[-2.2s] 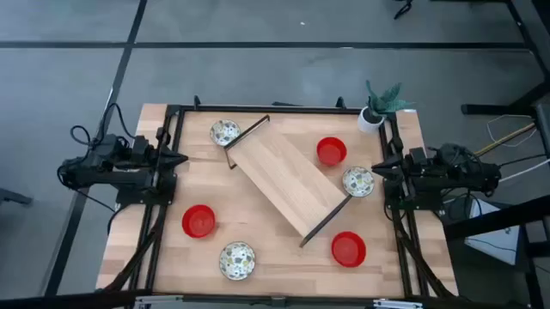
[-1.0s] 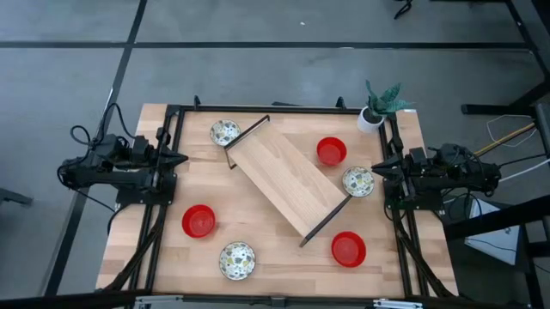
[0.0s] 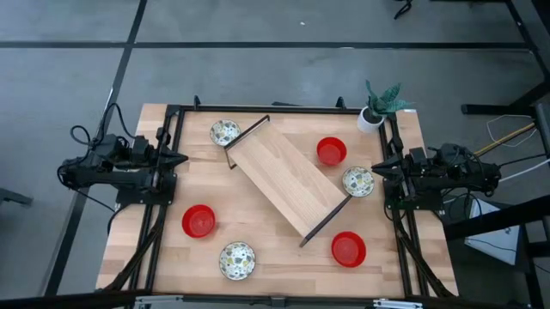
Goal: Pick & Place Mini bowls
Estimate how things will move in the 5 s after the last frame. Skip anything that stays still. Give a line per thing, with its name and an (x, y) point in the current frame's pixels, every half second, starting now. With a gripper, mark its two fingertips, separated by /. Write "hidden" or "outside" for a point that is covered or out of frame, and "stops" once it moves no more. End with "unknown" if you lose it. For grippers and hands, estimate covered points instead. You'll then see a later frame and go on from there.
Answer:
robot's right gripper: (369, 170)/(369, 168) (369, 170)/(369, 168) (371, 169)/(370, 167) (372, 162)/(372, 159) (371, 151)/(371, 149) (369, 138)/(369, 136) (363, 115)/(364, 112) (354, 115)/(355, 112) (341, 123)/(341, 120) (342, 110)/(343, 107) (344, 113)/(346, 111)

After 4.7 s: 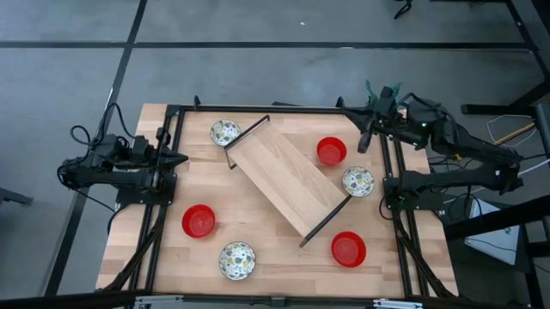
robot's right gripper: (343, 109)/(344, 107) (345, 123)/(347, 120) (356, 141)/(357, 139) (369, 153)/(370, 151) (367, 172)/(371, 165) (365, 180)/(371, 172) (362, 175)/(369, 169) (357, 175)/(363, 169) (353, 170)/(358, 163) (352, 168)/(360, 164) (351, 166)/(360, 164)

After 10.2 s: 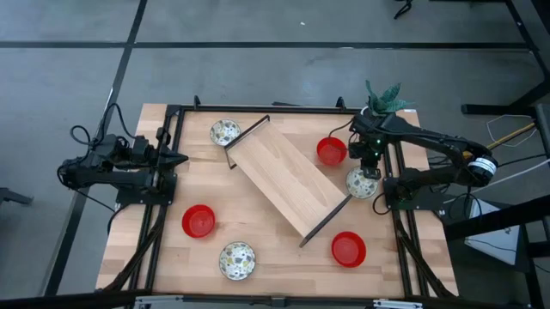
white floral-patterned mini bowl: (362, 182) (362, 172) (360, 153) (347, 160) (334, 167) (322, 185) (318, 195) (315, 201) (312, 202) stops
robot's right gripper: (361, 167)/(361, 167) (362, 156)/(362, 155) (362, 136)/(362, 136) (353, 140)/(353, 140) (334, 150)/(334, 149) (320, 168)/(320, 167) (313, 182)/(313, 182) (311, 185)/(311, 185) stops

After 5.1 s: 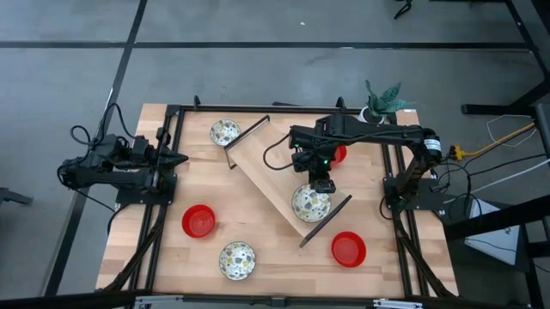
robot's right gripper: (311, 188)/(309, 183) (312, 183)/(309, 173) (316, 162)/(314, 151) (320, 143)/(320, 132) (326, 130)/(327, 119) (330, 132)/(335, 124) (337, 140)/(344, 135) (342, 150)/(351, 147) (340, 153)/(349, 152) (342, 149)/(351, 150) (342, 147)/(352, 148)

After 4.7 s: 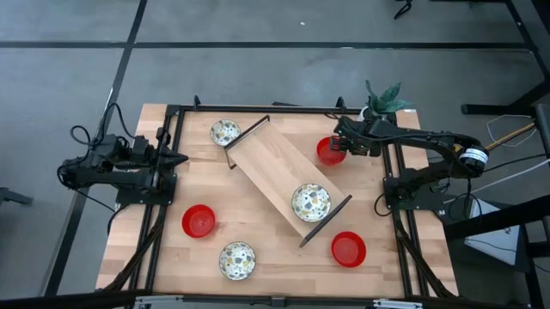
red mini bowl: (331, 151) (331, 151) (331, 151) (331, 151) (331, 148) (327, 142) (321, 126) (308, 122) (295, 131) (282, 140) (272, 149)
robot's right gripper: (342, 148)/(351, 149) (340, 146)/(350, 147) (340, 147)/(348, 148) (343, 147)/(346, 148) (344, 147)/(344, 147) (341, 140)/(341, 140) (335, 124)/(335, 124) (322, 117)/(322, 117) (306, 123)/(306, 123) (291, 130)/(291, 130) (283, 138)/(283, 138)

